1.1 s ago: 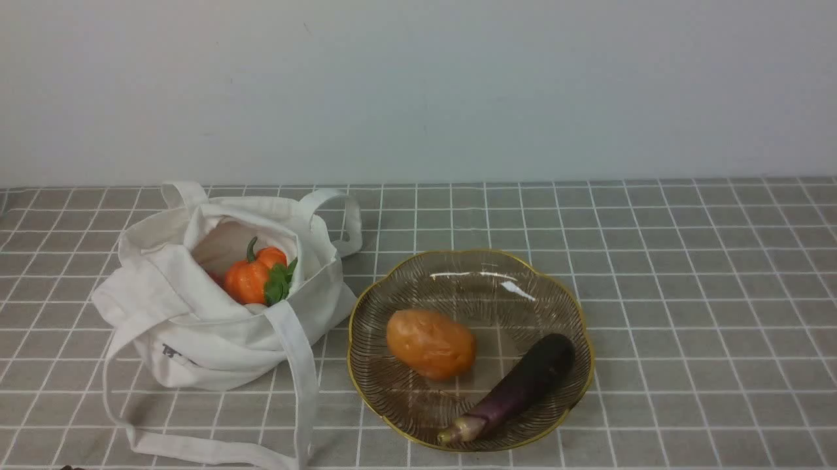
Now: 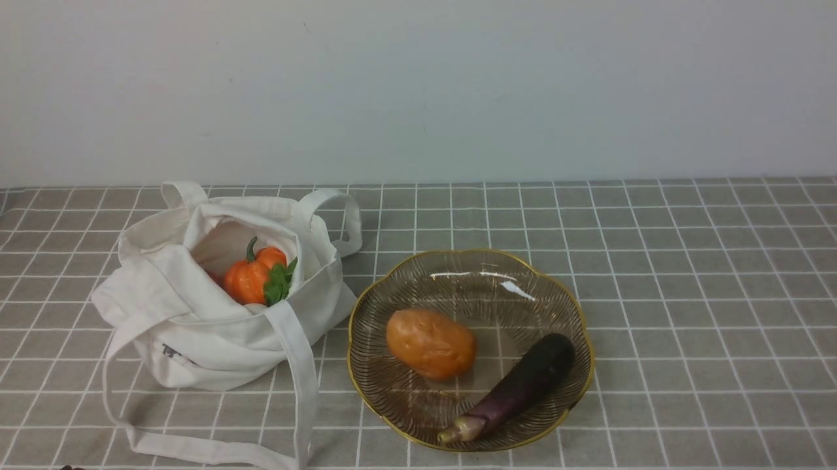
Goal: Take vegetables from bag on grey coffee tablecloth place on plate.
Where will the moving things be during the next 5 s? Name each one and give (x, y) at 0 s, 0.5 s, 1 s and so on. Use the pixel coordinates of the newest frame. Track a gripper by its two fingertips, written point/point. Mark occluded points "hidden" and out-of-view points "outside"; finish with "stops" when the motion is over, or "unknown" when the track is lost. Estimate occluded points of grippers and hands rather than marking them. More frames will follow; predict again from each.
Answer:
robot's left gripper: outside (16, 394)/(16, 394) (6, 247)/(6, 247) (205, 254)/(205, 254) (236, 234)/(247, 236) (241, 235)/(276, 243) (261, 232)/(273, 235) (245, 226)/(245, 226) (236, 240)/(270, 247) (240, 228)/(278, 231) (255, 246)/(266, 246)

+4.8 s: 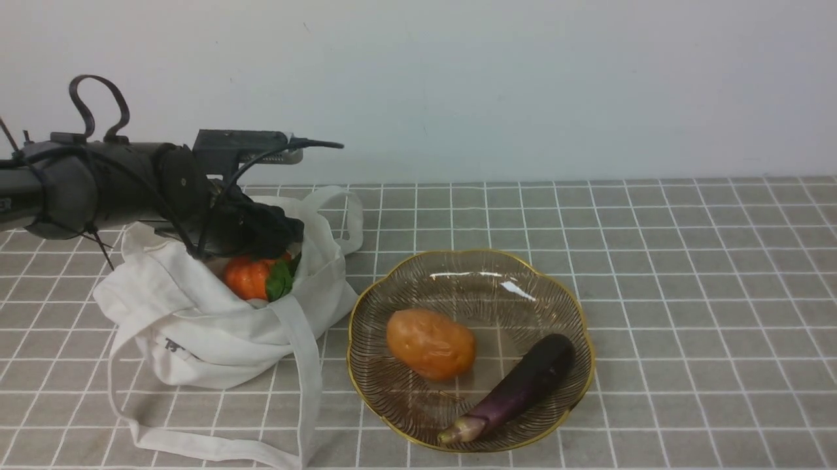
small orange pumpkin: (255, 273) (249, 255) (295, 240) (439, 282) (507, 297) (517, 302) stops
brown potato: (430, 343) (430, 343) (430, 343) (430, 343) (418, 365) stops
robot's left gripper: (244, 244)/(279, 246) (243, 222)/(245, 222) (287, 180)/(290, 181) (445, 245)/(449, 246) (434, 254)/(475, 263) (377, 134)/(378, 134) outside outside (57, 416)/(57, 416) outside outside

